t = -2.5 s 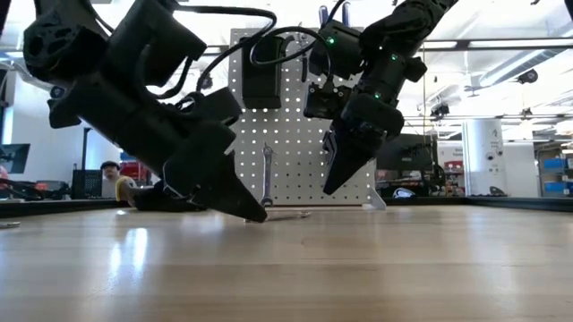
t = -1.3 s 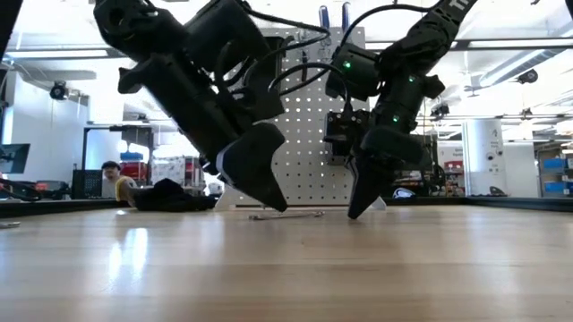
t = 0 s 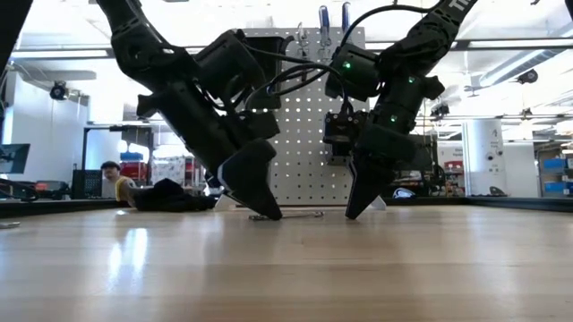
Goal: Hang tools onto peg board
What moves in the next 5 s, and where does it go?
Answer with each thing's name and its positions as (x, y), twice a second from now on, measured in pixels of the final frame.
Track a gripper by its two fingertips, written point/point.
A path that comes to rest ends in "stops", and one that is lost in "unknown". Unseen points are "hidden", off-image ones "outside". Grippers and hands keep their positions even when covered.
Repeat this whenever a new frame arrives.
silver combination wrench: (286, 216) (289, 216) (292, 216) (292, 218) (290, 218) (295, 218) (309, 217) (324, 216) (338, 216) (343, 216) (344, 216)
robot's left gripper: (262, 234)/(268, 239) (265, 239)/(266, 240) (266, 241)/(266, 241) (268, 228)/(268, 228) (263, 237)/(263, 237) (267, 229)/(267, 229) (255, 189)/(255, 189) (281, 205)/(281, 205) (297, 246)/(297, 246) stops
robot's right gripper: (352, 218)/(351, 218) (352, 219)/(352, 219) (349, 216)/(349, 217) (335, 176)/(335, 179) (324, 229)/(324, 228) (324, 231)/(324, 231) (343, 198)/(343, 198) (352, 177)/(352, 177) (367, 187)/(367, 187) (395, 205)/(391, 204) (382, 214)/(393, 225)

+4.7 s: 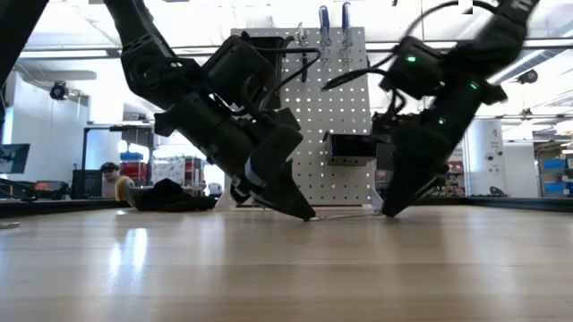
silver combination wrench: (343, 216) (345, 216) (347, 216) (351, 215) (358, 193) (364, 171) (367, 158) (367, 152) (367, 154) (372, 172) (370, 166)
robot's left gripper: (298, 246)/(298, 246) (296, 247)/(296, 247) (297, 246)/(297, 246) (297, 245)/(297, 245) (284, 221)/(284, 221) (314, 159)/(319, 157) (342, 190)/(347, 188) (355, 206)/(359, 207) (342, 217)/(342, 217) (349, 202)/(351, 202) (358, 192)/(358, 192)
robot's right gripper: (391, 219)/(392, 220) (383, 212)/(394, 225) (382, 211)/(390, 221) (384, 213)/(385, 215) (390, 199)/(390, 199) (399, 166)/(399, 166) (399, 147)/(399, 147) (400, 139)/(400, 139) (401, 140)/(401, 140) (404, 156)/(404, 156) (401, 151)/(401, 151)

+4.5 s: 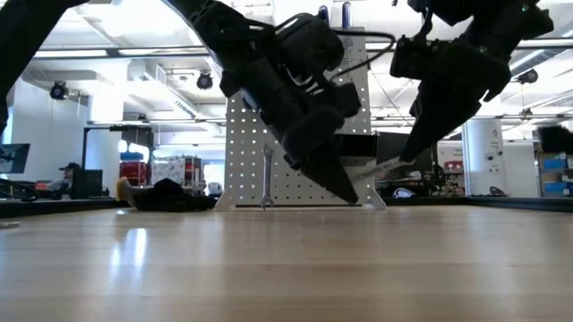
silver combination wrench: (372, 172) (370, 166) (361, 149) (322, 109) (292, 83) (283, 79) (274, 75) (275, 76) (272, 78) (268, 111) (266, 147)
robot's left gripper: (349, 202)/(351, 202) (358, 192)/(358, 192) (363, 172)/(363, 172) (338, 107)/(338, 107) (305, 84)/(305, 84) (293, 85)/(293, 85) (290, 91)/(290, 91) (296, 92)/(296, 92) (296, 99)/(296, 98) (263, 145)/(264, 141) (258, 142)/(258, 138)
robot's right gripper: (404, 156)/(404, 156) (401, 151)/(401, 151) (392, 139)/(393, 141) (389, 53)/(394, 63) (391, 34)/(392, 54) (336, 38)/(341, 56) (303, 64)/(308, 80) (276, 69)/(278, 77) (271, 82)/(271, 82) (273, 107)/(273, 107) (263, 152)/(263, 152)

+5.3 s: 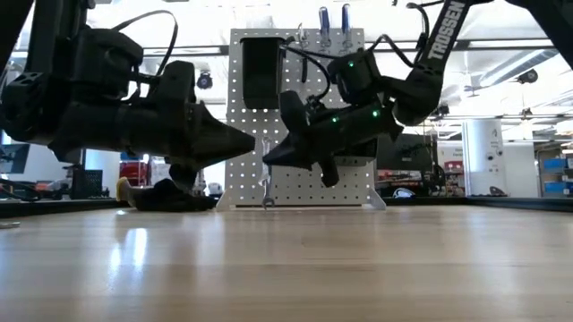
silver combination wrench: (266, 162) (264, 161) (262, 161) (262, 161) (267, 167) (273, 174) (272, 174) (263, 174) (264, 174) (266, 174) (270, 174)
robot's left gripper: (254, 145)/(254, 141) (251, 147)/(252, 144) (251, 147)/(252, 144) (251, 147)/(252, 144) (251, 147)/(252, 144) (252, 134)/(253, 130) (252, 126)/(253, 122) (253, 151)/(255, 149) (278, 161)/(280, 160) (270, 167)/(272, 166) (267, 178)/(268, 176)
robot's right gripper: (265, 159)/(265, 159) (271, 167)/(271, 167) (267, 162)/(267, 162) (263, 161)/(263, 161) (271, 169)/(271, 169) (273, 170)/(275, 172) (268, 172)/(277, 182) (282, 149)/(287, 155) (360, 84)/(362, 85) (397, 69)/(399, 70) (393, 98)/(394, 98)

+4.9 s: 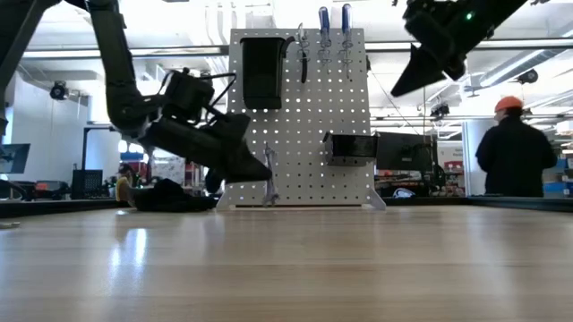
slim silver wrench: (5, 225) (5, 225) (5, 225) (5, 225) (6, 225) (8, 221) (27, 224) (36, 226) stops
robot's left gripper: (272, 175)/(273, 173) (209, 182)/(210, 179) (68, 149)/(69, 147) outside outside outside outside (18, 194)/(18, 194) (21, 202)/(21, 202) (6, 248)/(6, 248) (23, 216)/(23, 216)
robot's right gripper: (393, 90)/(394, 91) (393, 103)/(394, 103) (386, 104)/(386, 104) (381, 107)/(382, 107) (376, 102)/(377, 103) (375, 101)/(376, 102) (372, 97)/(374, 98) (358, 83)/(359, 85) (319, 92)/(320, 98) (320, 73)/(321, 79) (322, 77)/(322, 82)

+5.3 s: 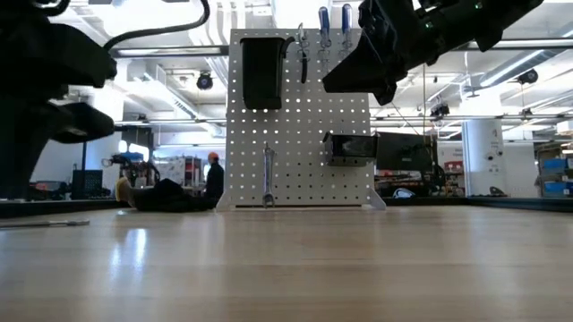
large silver wrench: hidden hidden hidden hidden hidden (59, 233) (59, 233) (59, 233) (59, 233) (79, 230) (93, 228)
robot's left gripper: (10, 190)/(7, 190) outside outside outside outside (57, 230)/(56, 230) (123, 204)/(123, 204) (66, 145)/(66, 145) (59, 120)/(59, 120) (57, 126)/(57, 126) (39, 125)/(39, 125)
robot's right gripper: (323, 80)/(324, 85) (324, 80)/(325, 87) (324, 80)/(326, 87) (323, 79)/(325, 86) (320, 72)/(321, 78) (322, 77)/(323, 81) (293, 98)/(294, 106) (158, 149)/(171, 160) (94, 231)/(113, 236) (170, 267)/(170, 267) (143, 224)/(148, 221)

